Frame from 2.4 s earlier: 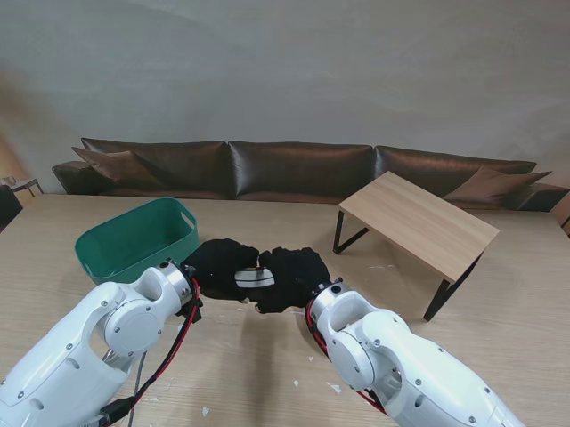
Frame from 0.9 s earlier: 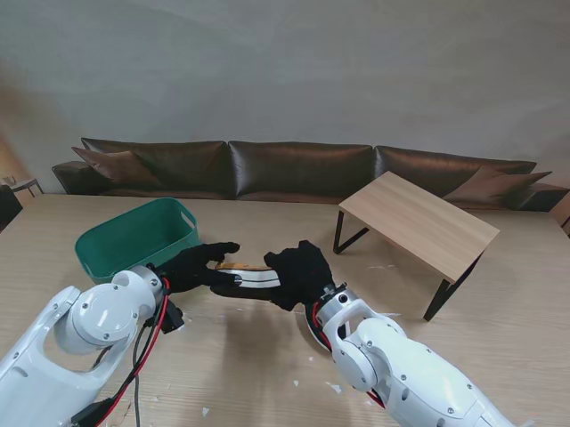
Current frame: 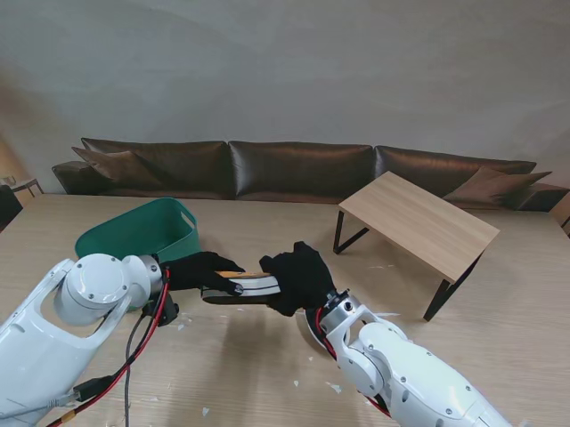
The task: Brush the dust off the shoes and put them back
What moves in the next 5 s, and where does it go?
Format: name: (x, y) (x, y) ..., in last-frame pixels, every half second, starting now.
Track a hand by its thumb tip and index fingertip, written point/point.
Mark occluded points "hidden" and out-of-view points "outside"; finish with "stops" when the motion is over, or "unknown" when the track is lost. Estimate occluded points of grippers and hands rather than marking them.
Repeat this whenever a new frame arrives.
orange canvas sneaker: (251, 286) (250, 292) (250, 298) (249, 298) (240, 296) (230, 294) (230, 294) (231, 295) (233, 297) (237, 300) (241, 304)
left hand: (240, 290)/(244, 271) (248, 298)/(251, 278) (254, 305)/(251, 282) (260, 307)/(252, 279) (249, 309)/(237, 279) (233, 310)/(216, 279) (234, 311)/(216, 279) (237, 313)/(219, 280) (240, 315)/(223, 282) (243, 312)/(226, 284) (246, 309)/(229, 286)
right hand: (268, 304)/(261, 262) (269, 308)/(261, 265) (270, 310)/(258, 265) (270, 307)/(258, 255) (267, 291)/(265, 239) (263, 270)/(274, 219) (272, 270)/(285, 228) (276, 269)/(291, 230) (280, 267)/(295, 230) stops

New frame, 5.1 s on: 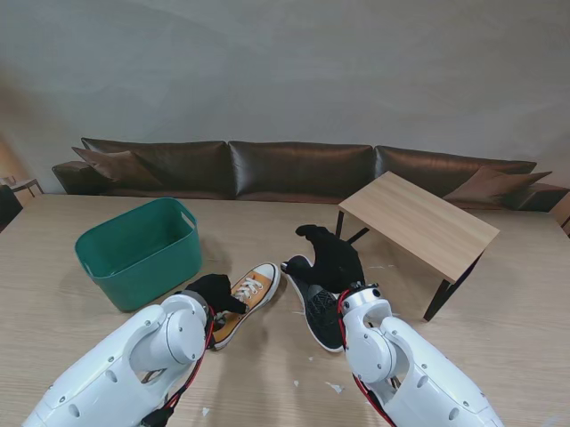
left hand: (247, 309)/(230, 286) (244, 306)/(225, 288) (228, 299)/(209, 286) (204, 306)/(191, 290) (189, 317)/(177, 301) (180, 326)/(167, 310) (181, 330)/(168, 316) (183, 337)/(168, 325) (182, 338)/(167, 329) (187, 334)/(172, 326) (189, 333)/(173, 325)
right hand: (282, 266)/(297, 231) (281, 267)/(296, 233) (280, 284)/(287, 250) (251, 327)/(252, 291) (228, 352)/(228, 316) (213, 366)/(216, 328) (201, 370)/(209, 326) (199, 362)/(209, 320) (204, 364)/(210, 324) (220, 368)/(220, 331) (224, 370)/(223, 331)

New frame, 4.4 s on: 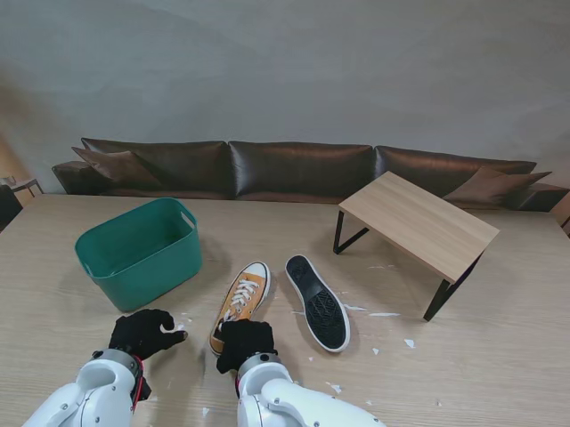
orange canvas sneaker: (240, 308) (240, 308) (240, 308) (240, 303) (248, 297) (248, 284) (251, 259) (286, 199) (323, 173) (358, 170) (373, 181)
left hand: (186, 334)/(172, 326) (189, 333)/(174, 325) (188, 335)/(173, 326) (188, 336)/(172, 329) (186, 337)/(170, 330) (186, 337)/(170, 330) (185, 337)/(171, 330) (189, 334)/(175, 326) (194, 332)/(181, 324) stops
right hand: (220, 368)/(219, 331) (221, 369)/(222, 331) (235, 372)/(228, 330) (232, 365)/(224, 319) (234, 354)/(226, 308) (233, 341)/(224, 294) (237, 318)/(225, 269) (267, 259)/(258, 209) (302, 227)/(295, 181) (331, 217)/(327, 173) (344, 222)/(343, 179)

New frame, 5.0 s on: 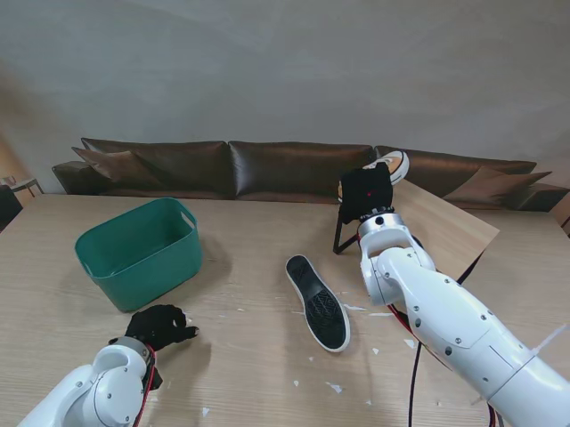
orange canvas sneaker: (373, 181) (376, 189) (380, 188) (382, 189) (383, 192) stops
right hand: (344, 222)/(343, 179) (346, 230)/(347, 188) (352, 232)/(354, 191) (356, 235)/(359, 192) (358, 237)/(363, 192) (357, 228)/(369, 185) (354, 212)/(377, 174) (348, 217)/(377, 180) (325, 276)/(348, 243) (312, 303)/(337, 269) (304, 311)/(331, 274)

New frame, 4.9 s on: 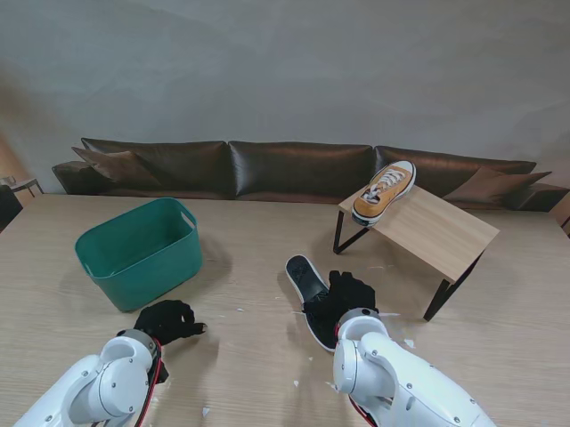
orange canvas sneaker: (318, 303) (314, 305) (306, 311) (301, 312) (298, 305) (298, 301) (299, 301) (298, 304) (296, 306) (294, 310) (292, 313)
left hand: (206, 327)/(193, 320) (206, 327)/(193, 320) (207, 328)/(193, 321) (225, 322)/(216, 306) (248, 305)/(242, 283) (254, 300)/(251, 280) (260, 298)/(256, 282) (266, 296)/(262, 283) (270, 298)/(265, 286) (274, 304)/(266, 293) (277, 312)/(270, 297)
right hand: (304, 309)/(332, 273) (304, 320)/(324, 278) (302, 333)/(314, 283) (300, 334)/(303, 285) (305, 327)/(297, 279) (308, 323)/(297, 276) stops

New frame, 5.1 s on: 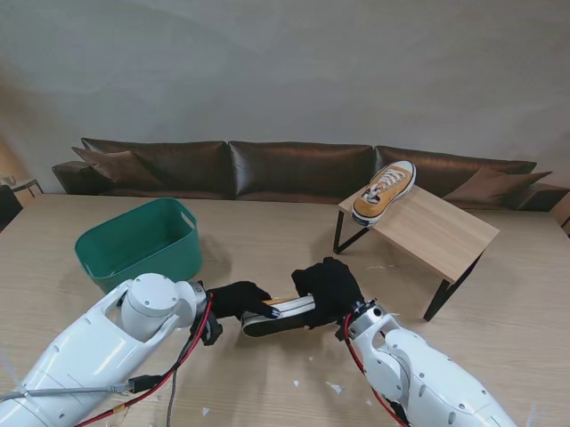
orange canvas sneaker: (291, 313) (289, 310) (289, 305) (284, 298) (278, 294) (274, 287) (269, 280) (271, 281) (275, 289) (274, 293) (279, 296)
left hand: (277, 313)/(271, 298) (282, 310)/(272, 298) (287, 318)/(275, 291) (281, 317)/(273, 282) (268, 312)/(265, 274) (262, 308)/(266, 270) (255, 303)/(267, 265) (255, 307)/(269, 267) (257, 315)/(270, 276) (261, 323)/(269, 282) (266, 323)/(271, 285)
right hand: (307, 326)/(293, 275) (303, 318)/(289, 262) (300, 312)/(290, 257) (294, 309)/(288, 255) (289, 270)/(294, 250) (297, 264)/(303, 247) (306, 257)/(312, 244) (309, 254)/(316, 243) (310, 255)/(316, 245) stops

